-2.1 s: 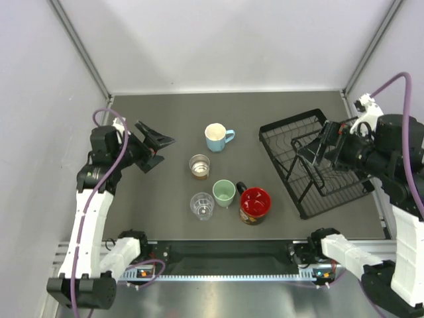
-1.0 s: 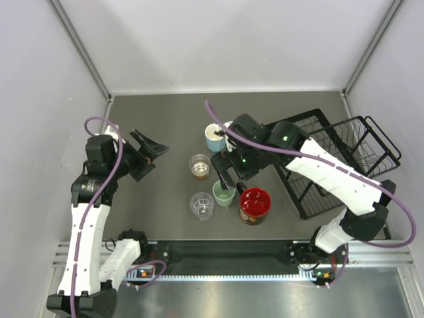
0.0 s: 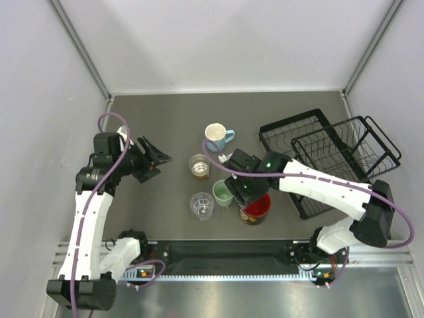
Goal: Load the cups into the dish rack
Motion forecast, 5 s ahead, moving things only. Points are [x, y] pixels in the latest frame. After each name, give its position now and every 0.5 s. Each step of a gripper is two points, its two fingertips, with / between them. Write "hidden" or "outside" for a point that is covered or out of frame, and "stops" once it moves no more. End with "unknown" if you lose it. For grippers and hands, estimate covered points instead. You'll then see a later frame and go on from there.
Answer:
black patterned mug with red interior: [254, 205] [254, 205] [256, 206] [255, 196] [259, 178] [266, 164] [262, 152] [261, 149] stops
robot's left gripper: [160, 171]/[171, 159] [164, 171]/[174, 160] [166, 174]/[175, 163] [169, 169]/[178, 154] [201, 170]/[208, 150] [228, 160]/[232, 137] [239, 167]/[244, 144] [247, 159]/[250, 142] [254, 152]/[256, 143] [255, 153]/[258, 141] [255, 156]/[258, 146]
robot's right gripper: [241, 206]/[252, 199] [244, 216]/[251, 211] [247, 216]/[249, 215] [250, 208]/[251, 208] [261, 190]/[262, 189] [268, 183]/[268, 182] [262, 168]/[262, 167] stops

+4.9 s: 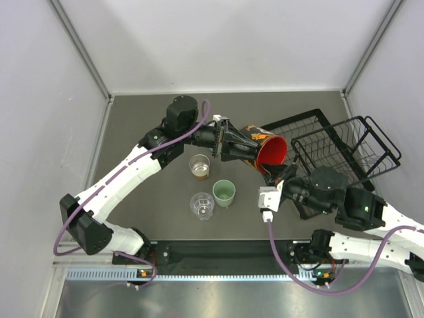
black patterned mug with red interior: [262, 148] [261, 151] [263, 148] [258, 138] [254, 128] [250, 122] [249, 118] [248, 109] [259, 110] [277, 121] [294, 132]
robot's left gripper: [255, 155]/[257, 146] [254, 163]/[257, 152] [256, 157]/[258, 152] [255, 152]/[257, 147] [251, 149]/[253, 144] [245, 144]/[248, 141] [241, 144]/[245, 142] [238, 133]/[242, 133] [256, 130]/[259, 131] [269, 138]/[272, 140] [280, 148]/[282, 151]
robot's right gripper: [260, 166]/[260, 166] [261, 170]/[261, 169] [263, 167]/[263, 166] [257, 158]/[260, 149] [259, 156]/[270, 135] [286, 147]/[309, 123] [299, 144]/[327, 122] [314, 135]/[348, 115] [330, 124]/[368, 106] [336, 123]/[375, 106] [337, 123]/[374, 107]

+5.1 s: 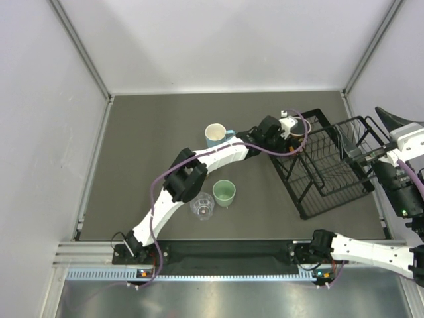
black patterned mug with red interior: [297, 134] [302, 129] [302, 132] [301, 132] [303, 131] stops
robot's left gripper: [281, 149]/[283, 151] [287, 144]/[290, 146] [287, 147]/[290, 149] [286, 146]/[289, 149] [290, 135]/[299, 142] [283, 138]/[293, 147] [261, 128]/[272, 135] [209, 134]/[228, 137] [180, 154]/[200, 157] [179, 158]/[198, 162] [180, 158]/[199, 162]
robot's right gripper: [338, 123]/[375, 107] [337, 124]/[374, 108] [333, 124]/[369, 109] [332, 124]/[369, 109] [334, 125]/[371, 110] [335, 125]/[373, 110] [305, 125]/[338, 109] [266, 99]/[292, 89] [266, 78]/[282, 73] [272, 91]/[280, 89] [277, 108]/[281, 106]

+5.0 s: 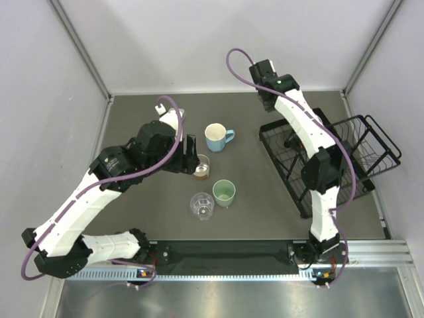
robot's left gripper: [180, 158]/[199, 162] [183, 159]/[201, 163] [197, 149]/[214, 150] [212, 152]/[224, 148] [198, 174]/[207, 172] [190, 148]/[202, 143] [221, 131]/[231, 124] [204, 127]/[215, 121] [164, 134]/[178, 127] [165, 148]/[178, 143] [165, 150]/[178, 145]
robot's right gripper: [277, 108]/[281, 106] [261, 114]/[270, 110] [267, 116]/[285, 113] [283, 136]/[302, 132] [279, 144]/[299, 138] [276, 145]/[295, 139] [284, 145]/[304, 139] [270, 140]/[289, 135] [218, 128]/[235, 123] [213, 130]/[225, 125] [215, 126]/[223, 122]

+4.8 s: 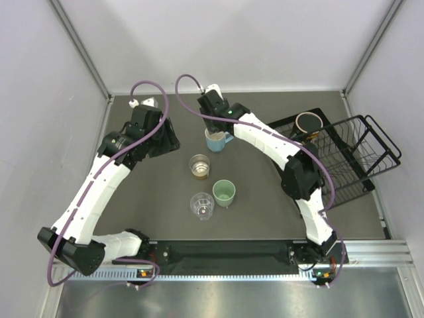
light blue mug: [217, 137] [217, 137] [217, 138] [214, 139] [213, 140] [214, 120] [223, 92] [240, 86] [245, 84] [247, 83] [248, 87]
robot's left gripper: [165, 149]/[179, 144] [164, 152]/[177, 148] [164, 153]/[177, 148] [162, 153]/[176, 149] [162, 153]/[176, 149] [164, 148]/[180, 143] [185, 118]/[196, 117] [243, 112]/[251, 113] [250, 102]/[253, 104] [254, 100]/[256, 100] [253, 104]/[254, 104]
robot's right gripper: [214, 127]/[225, 123] [217, 127]/[225, 123] [214, 128]/[222, 125] [216, 134]/[221, 132] [216, 135]/[218, 135] [216, 121]/[217, 121] [244, 90]/[244, 91] [248, 91]/[248, 93] [249, 89]/[249, 90] [249, 88]/[249, 90] [250, 91]/[250, 96]

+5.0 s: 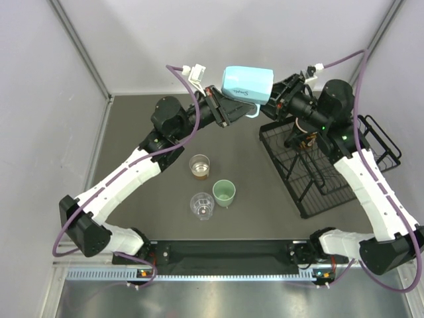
black patterned mug with red interior: [305, 131] [305, 131] [305, 131] [305, 131] [305, 131] [308, 132] [322, 147] [334, 163] stops
light blue mug: [248, 87] [241, 83] [243, 84] [261, 95] [275, 102] [286, 109] [303, 124] [312, 130] [305, 132] stops
robot's left gripper: [253, 104]/[254, 104] [244, 101]/[246, 101] [241, 99]/[244, 99] [253, 116]/[256, 117] [270, 110]/[273, 111] [280, 120]/[283, 121] [294, 132]/[297, 134] [301, 139]/[304, 141] [294, 142]/[297, 144] stops
robot's right gripper: [250, 91]/[250, 97] [270, 92]/[270, 101] [291, 102]/[296, 110] [317, 117]/[325, 124] [326, 126]/[335, 134] [323, 131]/[332, 138] [322, 134]/[331, 142] [320, 136]/[329, 144] [320, 137]/[328, 145] stops

